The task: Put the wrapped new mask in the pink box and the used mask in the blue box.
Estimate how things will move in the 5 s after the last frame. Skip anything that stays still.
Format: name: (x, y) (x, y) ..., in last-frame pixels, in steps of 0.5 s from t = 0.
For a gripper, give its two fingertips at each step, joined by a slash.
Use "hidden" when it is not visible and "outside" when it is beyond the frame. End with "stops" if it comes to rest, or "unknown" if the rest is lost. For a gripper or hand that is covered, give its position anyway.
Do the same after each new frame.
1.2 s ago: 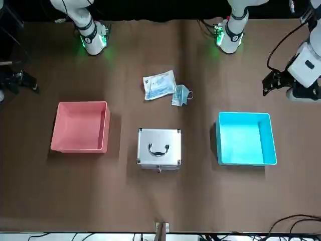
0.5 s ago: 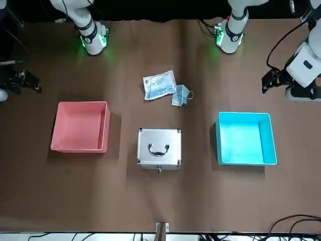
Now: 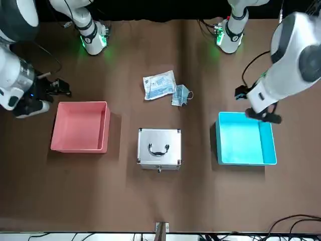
wrapped mask packet: (160, 85) (160, 85) (160, 85) (160, 85) (160, 85) (160, 85) (160, 85) (160, 85) (160, 84) (159, 84) (151, 84)
unwrapped blue face mask: (181, 95) (181, 95) (181, 95) (181, 95) (181, 95) (181, 96) (181, 97) (181, 99) hidden hidden (213, 117)
left gripper: (71, 93)/(70, 97) (88, 97)/(86, 101) (105, 101)/(104, 105) (125, 97)/(124, 100) (143, 89)/(142, 93) (151, 89)/(150, 92) (152, 88)/(152, 91) (154, 87)/(153, 89) (154, 86)/(153, 88) (153, 86)/(152, 88) (143, 89)/(143, 91)
right gripper: (235, 96)/(237, 99) (213, 98)/(214, 101) (192, 95)/(194, 99) (180, 92)/(182, 97) (175, 94)/(178, 98) (175, 96)/(177, 100) (175, 97)/(177, 100) (176, 99)/(177, 101) (180, 98)/(182, 100) (188, 99)/(189, 101) (209, 109)/(211, 111)

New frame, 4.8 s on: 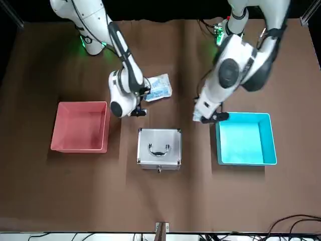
wrapped mask packet: (156, 88) (141, 82) (105, 108) (85, 120) (84, 124) (88, 127) stops
unwrapped blue face mask: (201, 111) (230, 127) (248, 142) (246, 142) (240, 144) (237, 142) stops
left gripper: (150, 90)/(149, 92) (132, 90)/(131, 92) (92, 108)/(92, 110) (73, 119)/(73, 121) (75, 122)/(74, 124) (76, 120)/(75, 124) (55, 125)/(54, 128) (39, 117)/(39, 121) (34, 110)/(33, 114) (38, 106)/(37, 110) (42, 101)/(40, 105)
right gripper: (197, 104)/(199, 106) (227, 118)/(228, 120) (247, 133)/(249, 135) (245, 135)/(247, 137) (239, 137)/(241, 139) (238, 136)/(240, 140) (247, 141)/(249, 146) (259, 124)/(260, 127) (263, 105)/(264, 108) stops

